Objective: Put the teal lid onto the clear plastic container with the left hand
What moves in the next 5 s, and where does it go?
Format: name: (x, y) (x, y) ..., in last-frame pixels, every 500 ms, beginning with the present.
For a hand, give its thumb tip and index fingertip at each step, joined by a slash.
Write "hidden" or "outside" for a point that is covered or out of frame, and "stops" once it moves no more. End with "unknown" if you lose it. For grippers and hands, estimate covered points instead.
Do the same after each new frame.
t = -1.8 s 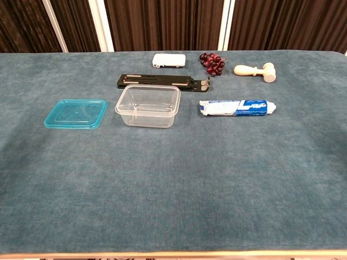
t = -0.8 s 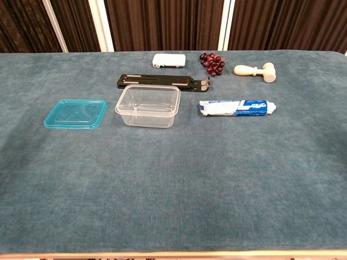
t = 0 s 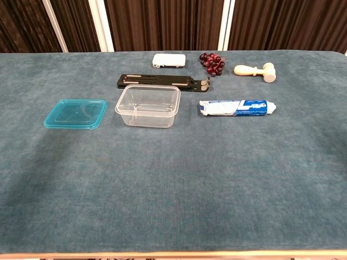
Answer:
teal lid: (76, 114) (76, 114) (76, 114) (76, 114) (76, 114) (76, 114) (76, 114) (76, 114) (75, 113) (67, 109) (70, 93)
left robot hand: outside (28, 102)/(57, 53) (51, 120)/(77, 77) (66, 127)/(90, 87) (70, 130)/(95, 90) (71, 132)/(97, 92) (72, 132)/(97, 93) (73, 132)/(97, 93) (72, 131)/(96, 92) (64, 127)/(89, 87) (66, 112)/(93, 71)

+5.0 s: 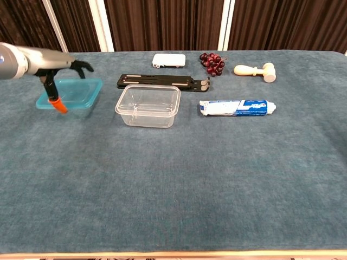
teal lid: (70, 93) (103, 77) (129, 80) (139, 89) (144, 92) (148, 95) (147, 95) (147, 97) (148, 98) (146, 97) (145, 97)
left robot hand: (66, 112)/(93, 71) (99, 95)/(124, 53) (125, 98)/(151, 56) (136, 108)/(162, 66) (141, 112)/(167, 70) (146, 114)/(171, 72) (144, 115)/(169, 73) (145, 116)/(169, 74) (145, 118)/(170, 76) (143, 117)/(168, 75) (142, 117)/(166, 75)

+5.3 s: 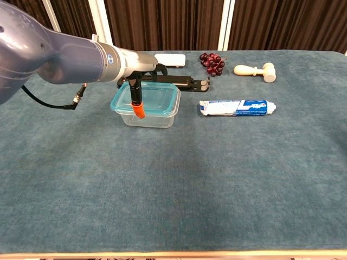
teal lid: (144, 97) (145, 97) (147, 98) (147, 99) (146, 99) (146, 98) (149, 100) stops
left robot hand: (142, 118)/(166, 75) (143, 118)/(165, 75) (145, 118)/(168, 76) (146, 119)/(168, 76) (144, 119)/(167, 76) (144, 119)/(167, 76) (148, 120)/(171, 77) (149, 122)/(173, 79) (149, 122)/(172, 80) (148, 121)/(171, 80) (146, 118)/(171, 79)

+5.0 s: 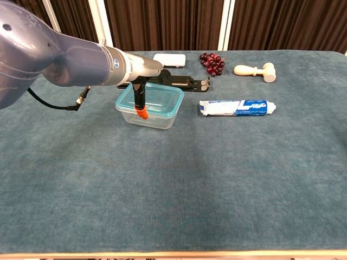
left robot hand: (146, 119)/(171, 79) (142, 116)/(168, 77) (140, 104)/(167, 68) (166, 88)/(170, 85) (176, 94)/(176, 91) (167, 100)/(168, 99) (169, 106)/(169, 105) (169, 107)/(168, 105) (168, 104)/(164, 101) (168, 107)/(163, 103) (168, 110)/(162, 105)

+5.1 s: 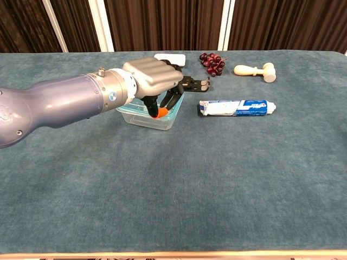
left robot hand: (168, 110)/(162, 106) (166, 108)/(160, 104) (153, 95)/(149, 91) (139, 95)/(134, 92) (135, 103)/(128, 99) (134, 106)/(127, 102) (137, 99)/(130, 95) (140, 86)/(135, 83) (138, 86)/(132, 83) (140, 89)/(134, 86) (140, 90)/(135, 87)

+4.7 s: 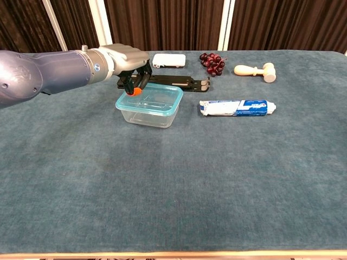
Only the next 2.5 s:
left robot hand: (141, 90)/(136, 87) (140, 90)/(135, 87) (138, 94)/(133, 89) (144, 85)/(141, 81) (88, 55)/(85, 50) outside

